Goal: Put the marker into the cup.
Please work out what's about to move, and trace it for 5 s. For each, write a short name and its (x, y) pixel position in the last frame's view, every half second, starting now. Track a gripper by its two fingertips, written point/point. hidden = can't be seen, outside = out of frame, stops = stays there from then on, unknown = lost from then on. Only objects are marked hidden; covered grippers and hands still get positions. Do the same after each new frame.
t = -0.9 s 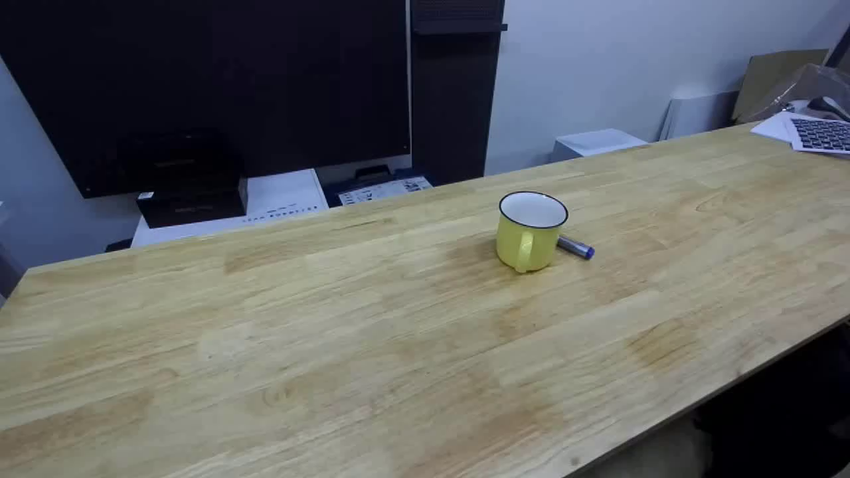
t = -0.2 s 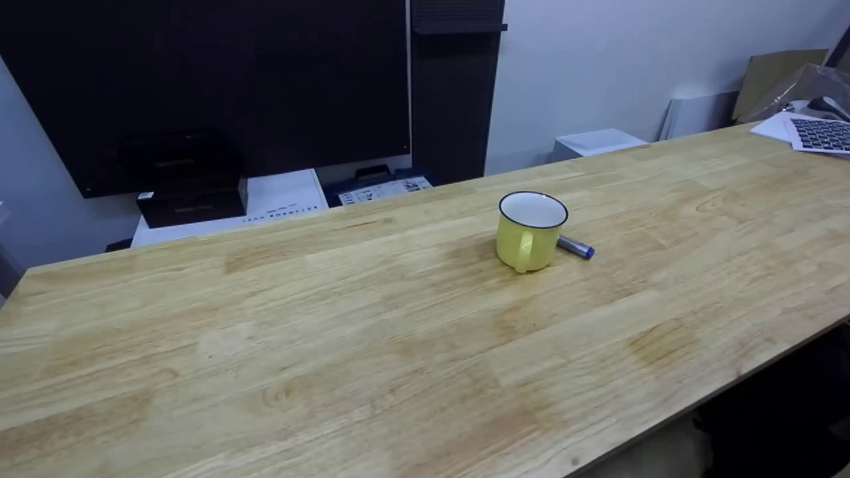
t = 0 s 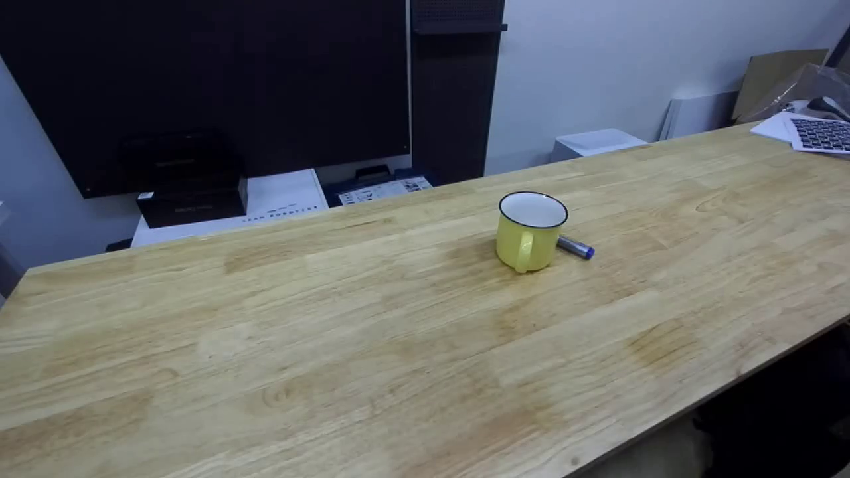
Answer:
gripper: outside outside outside (664, 13)/(655, 16) (669, 29)/(652, 50) (681, 115)/(661, 143) (674, 155)/(654, 182) (660, 169)/(643, 200) (609, 204)/(593, 235) (583, 213)/(567, 244) (584, 221)/(568, 251)

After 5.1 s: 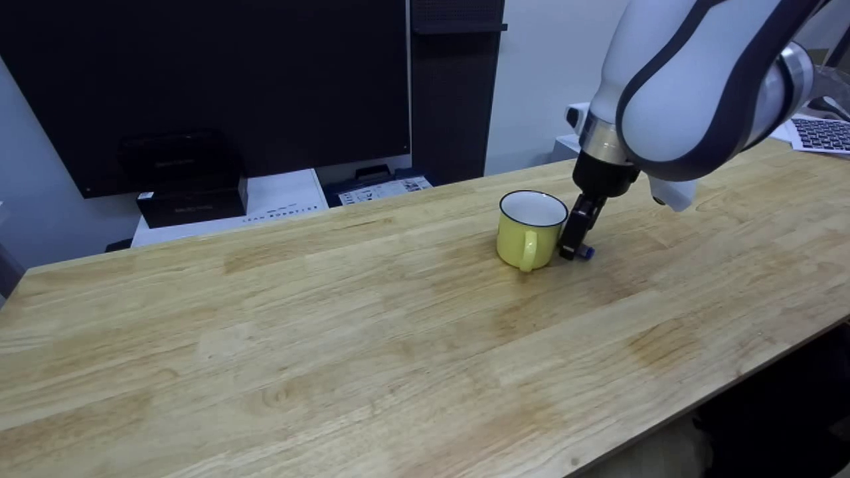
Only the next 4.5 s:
blue-capped marker: (558, 240) (564, 230) (571, 219) (581, 203) (600, 163) (631, 140) (623, 158) (602, 176) (574, 194) (546, 214)
gripper: (584, 225)/(567, 256) (573, 233)/(563, 251) (569, 234)/(564, 242) (588, 207)/(582, 215) (608, 167)/(601, 175) (640, 145)/(634, 151) (640, 161)/(631, 165) (611, 187)/(602, 190) (589, 197)/(580, 199) (576, 200)/(561, 204)

